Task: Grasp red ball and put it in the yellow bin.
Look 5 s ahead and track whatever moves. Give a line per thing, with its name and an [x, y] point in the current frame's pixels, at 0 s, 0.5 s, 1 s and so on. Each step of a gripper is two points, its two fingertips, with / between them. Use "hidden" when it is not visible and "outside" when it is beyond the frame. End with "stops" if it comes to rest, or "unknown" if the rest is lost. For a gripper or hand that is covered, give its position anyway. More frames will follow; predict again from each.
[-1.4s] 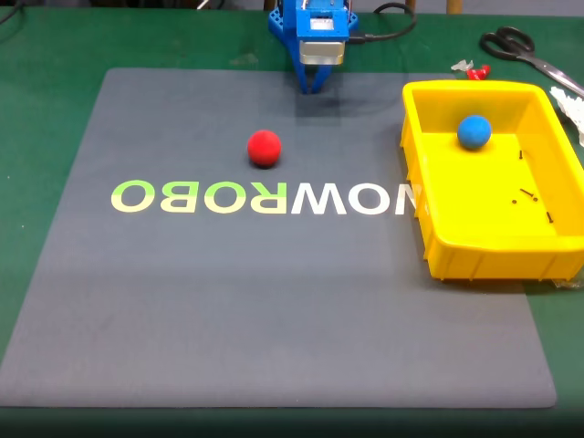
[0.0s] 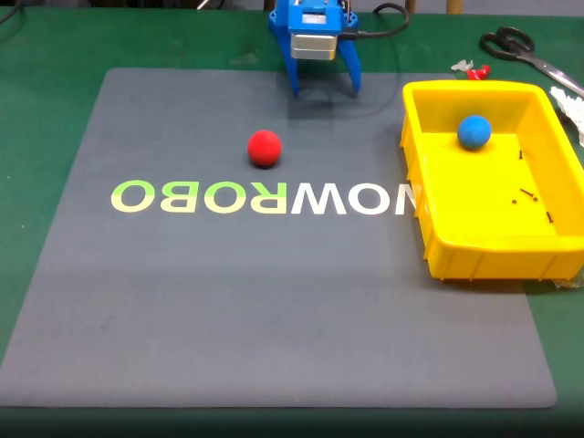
red ball: [264, 148] [264, 148] [264, 148] [264, 148] [264, 148] [258, 149] [261, 150] [263, 151] [291, 115] [364, 72] [454, 44]
blue gripper: [297, 97]/[357, 92] [270, 79]/[336, 84] [258, 98]/[323, 104] [249, 125]/[311, 130] [240, 152]/[300, 157] [240, 164]/[278, 168] [247, 168]/[275, 170] [249, 168]/[276, 171] [276, 133]/[306, 135] [352, 90]/[383, 90] [451, 61]/[480, 57]

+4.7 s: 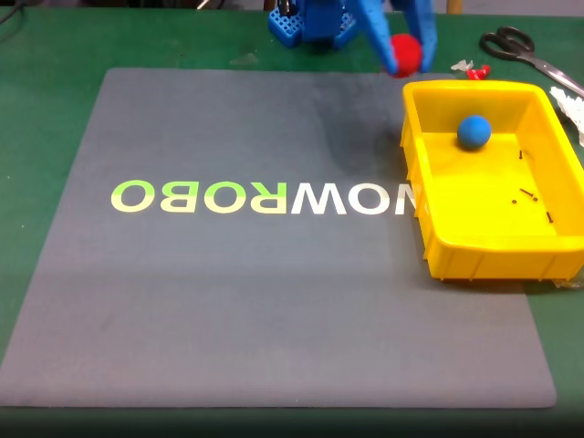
red ball: [402, 56] [488, 36] [506, 70] [517, 115] [522, 164] [520, 167] stops
blue gripper: [393, 73]/[424, 71] [489, 53]/[516, 47] [507, 89]/[535, 81] [514, 100]/[555, 83] [510, 98]/[566, 72] [461, 75]/[517, 57] [352, 62]/[384, 60] [316, 87]/[326, 86] [313, 97]/[321, 96] stops

